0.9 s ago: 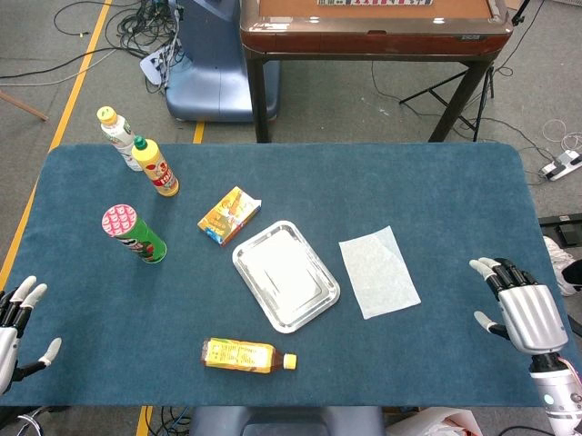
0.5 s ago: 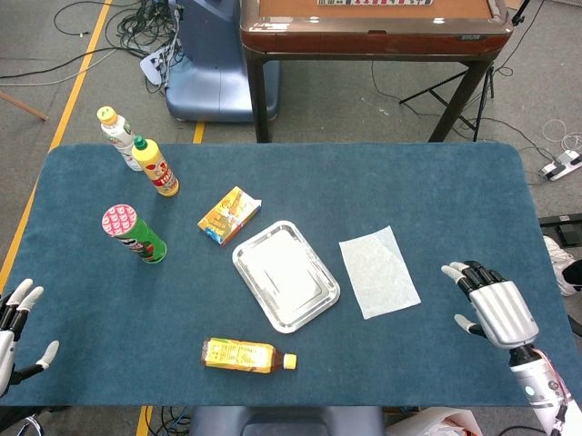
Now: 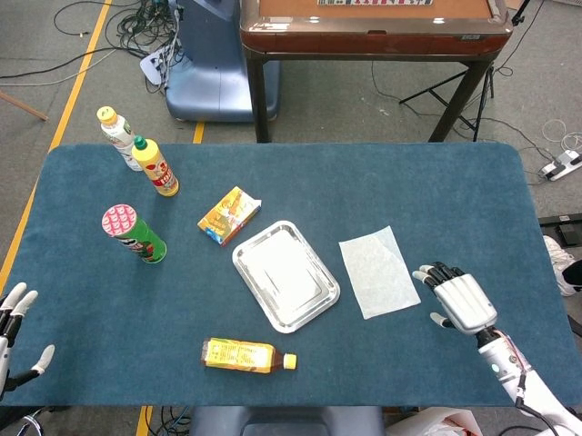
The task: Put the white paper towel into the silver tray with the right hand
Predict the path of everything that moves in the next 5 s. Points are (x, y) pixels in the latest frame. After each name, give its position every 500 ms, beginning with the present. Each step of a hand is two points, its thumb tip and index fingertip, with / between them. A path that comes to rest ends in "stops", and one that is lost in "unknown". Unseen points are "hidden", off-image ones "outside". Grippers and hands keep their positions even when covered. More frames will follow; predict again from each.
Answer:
white paper towel: (378, 272) (378, 272) (378, 272) (378, 272) (378, 272) (377, 271) (372, 268) (364, 259) (361, 252) (344, 243) (303, 260)
left hand: (52, 346)/(35, 292) (52, 348)/(35, 295) (51, 350)/(35, 296) (49, 349)/(33, 296) (48, 350)/(30, 296) (45, 350)/(27, 296) (44, 349)/(26, 296) (44, 348)/(25, 295) (44, 347)/(27, 294) (45, 347)/(27, 293) (38, 351)/(20, 298)
right hand: (432, 315)/(414, 273) (421, 312)/(408, 282) (416, 310)/(404, 284) (412, 309)/(401, 284) (410, 307)/(398, 281) (408, 306)/(396, 280) (404, 302)/(393, 278) (396, 290)/(388, 273) (391, 267)/(388, 260) (372, 247)/(371, 240) (329, 268)/(325, 259)

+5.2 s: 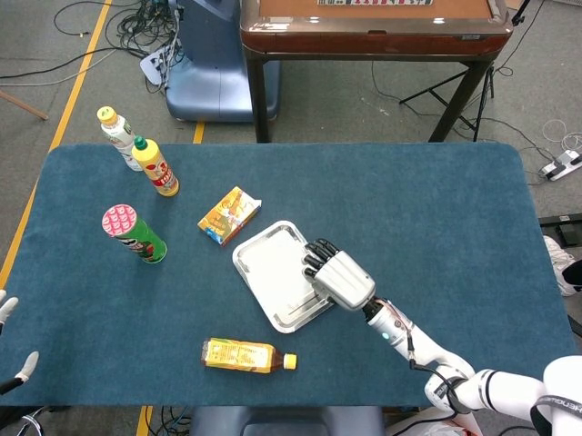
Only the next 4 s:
right hand: (310, 281)/(305, 271) (317, 291)/(310, 281) (316, 287)/(309, 277) (311, 284)/(303, 274) (310, 283)/(302, 273) (316, 284)/(308, 274) (321, 286)/(313, 277) (341, 290)/(334, 273) (400, 281)/(397, 261)

